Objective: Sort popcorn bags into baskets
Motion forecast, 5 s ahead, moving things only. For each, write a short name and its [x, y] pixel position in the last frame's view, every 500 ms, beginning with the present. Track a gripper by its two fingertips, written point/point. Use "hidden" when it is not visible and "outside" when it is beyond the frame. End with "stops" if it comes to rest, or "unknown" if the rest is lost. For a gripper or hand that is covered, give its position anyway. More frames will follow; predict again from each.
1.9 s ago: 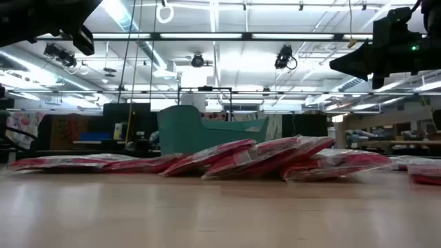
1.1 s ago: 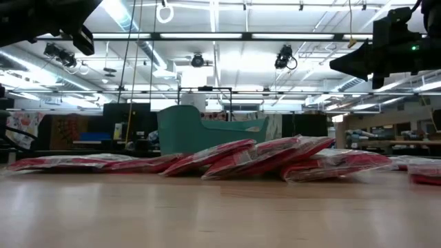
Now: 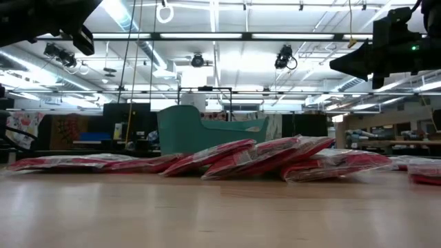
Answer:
red popcorn bag: [284, 156] [284, 156] [284, 156] [284, 156] [284, 156] [284, 156] [284, 156] [284, 156] [286, 156] [293, 156] [288, 134]
red popcorn bag: [251, 158] [251, 158] [251, 158] [251, 158] [251, 158] [251, 158] [251, 158] [251, 158] [251, 158] [249, 158] [259, 156]
red popcorn bag: [350, 162] [350, 162] [350, 162] [350, 162] [350, 162] [350, 162] [350, 162] [351, 162] [356, 164] [356, 162] [360, 162]
robot's left gripper: outside outside [93, 9]/[91, 7] [106, 39]/[104, 38] [115, 44]/[113, 41] [119, 50]/[117, 45] [118, 64]/[115, 59] stops
robot's right gripper: [328, 65]/[329, 67] [337, 28]/[337, 32] [313, 25]/[313, 29] [275, 67]/[276, 69] [277, 101]/[282, 107] [280, 98]/[296, 106] [302, 108]/[323, 116] [293, 116]/[315, 125] [287, 143]/[307, 154] [298, 154]/[300, 155] [292, 114]/[293, 115]

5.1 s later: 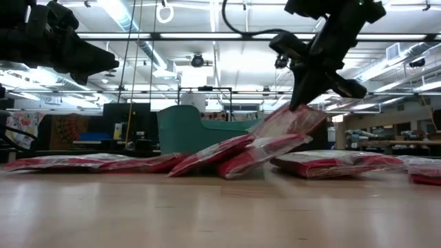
red popcorn bag: [287, 128] [263, 102] [240, 77] [229, 67] [232, 72] [233, 84] [221, 99] [214, 109] [208, 118] hidden hidden
red popcorn bag: [262, 155] [256, 162] [249, 169] stops
robot's right gripper: [290, 108]/[291, 109] [274, 85]/[276, 86] [252, 63]/[253, 64] [245, 55]/[245, 57] [249, 58]/[249, 59] [241, 71]/[242, 72] [238, 84]/[239, 85] [225, 87]/[226, 88] [216, 102]/[219, 104] [222, 85]/[230, 87] [202, 63]/[209, 67]

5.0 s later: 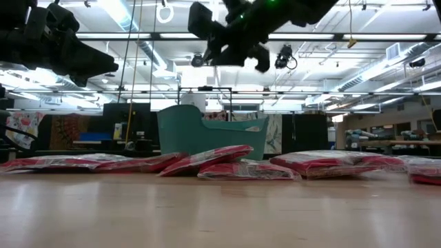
red popcorn bag: [205, 159] [205, 159] [205, 159] [205, 159] [205, 159] [200, 159] [196, 158] [196, 158] [196, 158] [189, 156] [182, 156]
red popcorn bag: [248, 171] [248, 171] [248, 171] [248, 171] [248, 171] [234, 171] [221, 172] [218, 172] [218, 172] [211, 172] [198, 172]
red popcorn bag: [327, 164] [327, 164] [327, 164] [327, 164] [327, 164] [310, 164] [298, 165] [297, 165] [298, 165] [289, 162] [283, 158]
red popcorn bag: [361, 163] [361, 163] [361, 163] [361, 163] [361, 163] [340, 165] [323, 167] [321, 167] [321, 167] [308, 163] [298, 157]
red popcorn bag: [139, 164] [139, 164] [139, 164] [139, 164] [139, 164] [136, 164] [130, 164] [128, 164] [128, 164] [124, 164] [118, 164]
red popcorn bag: [54, 164] [54, 164] [54, 164] [54, 164] [54, 164] [50, 164] [42, 164] [39, 165] [39, 165] [35, 165] [31, 165]
robot's right gripper: [202, 63]/[209, 67] [195, 98]/[202, 105] [215, 121]/[225, 128] [271, 131]/[291, 139] [328, 134]/[350, 136] [312, 155]/[335, 164] [300, 151]/[320, 161] [320, 137]/[338, 144] [320, 164]/[338, 174] [286, 151]/[298, 162] [288, 161]/[289, 161]

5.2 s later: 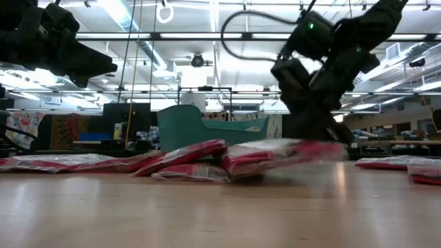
red popcorn bag: [179, 156] [176, 154] [177, 158] [178, 158] [178, 158] [178, 158] [178, 158] [172, 160] [165, 161] [180, 150] [193, 118]
red popcorn bag: [280, 157] [279, 151] [289, 174] [295, 176] [295, 176] [295, 176] [295, 176] [295, 176] [295, 176] [300, 176] [303, 176]
red popcorn bag: [294, 154] [270, 132] [284, 149] [300, 165] stops
red popcorn bag: [116, 164] [114, 164] [114, 164] [114, 164] [114, 164] [114, 164] [114, 164] [110, 164] [106, 163] stops
red popcorn bag: [30, 165] [28, 165] [28, 165] [28, 165] [28, 165] [28, 165] [28, 165] [24, 164] [20, 164] stops
robot's left gripper: [116, 68]/[113, 62] [112, 63]/[107, 56] [115, 28]/[109, 22] [117, 39]/[112, 31] [125, 49]/[124, 44] [124, 33]/[123, 29] [124, 33]/[124, 30] [125, 35]/[125, 32] stops
robot's right gripper: [281, 140]/[282, 141] [275, 111]/[275, 111] [260, 86]/[260, 86] [270, 101]/[270, 102] [270, 119]/[270, 121] [255, 132]/[259, 128] [234, 132]/[243, 143] [209, 130]/[221, 151] [201, 148]/[209, 160] [209, 143]/[209, 143] [210, 71]/[211, 72]

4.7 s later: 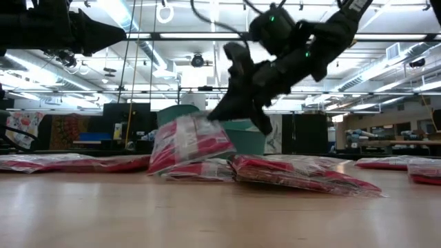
red popcorn bag: [190, 143] [195, 102] [200, 61] [198, 98] [195, 113] hidden hidden hidden hidden hidden hidden
robot's right gripper: [208, 115]/[208, 115] [216, 54]/[216, 54] [220, 41]/[220, 41] [213, 77]/[213, 77] [209, 100]/[211, 101] [232, 84]/[238, 85] [219, 89]/[223, 93] [264, 135]/[270, 137] [295, 141]/[303, 143] [294, 138]/[304, 143] [293, 137]/[303, 145]

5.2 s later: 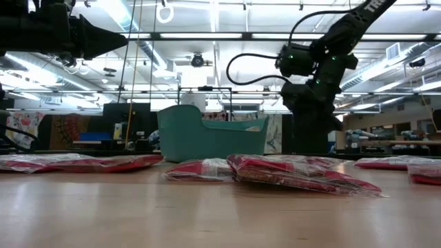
red popcorn bag: [298, 164] [292, 164] [285, 161] [274, 150] [242, 114] [210, 75] [210, 74] [206, 64] [201, 87] [203, 90] [204, 90]
robot's right gripper: [294, 143]/[305, 151] [294, 163]/[306, 170] [299, 169]/[303, 171] [288, 145]/[288, 145] [260, 107]/[260, 107] [224, 76]/[224, 77] [226, 78]/[226, 78] [221, 63]/[221, 63] [216, 87]/[217, 87] [222, 91]/[222, 91] [220, 90]/[220, 91]

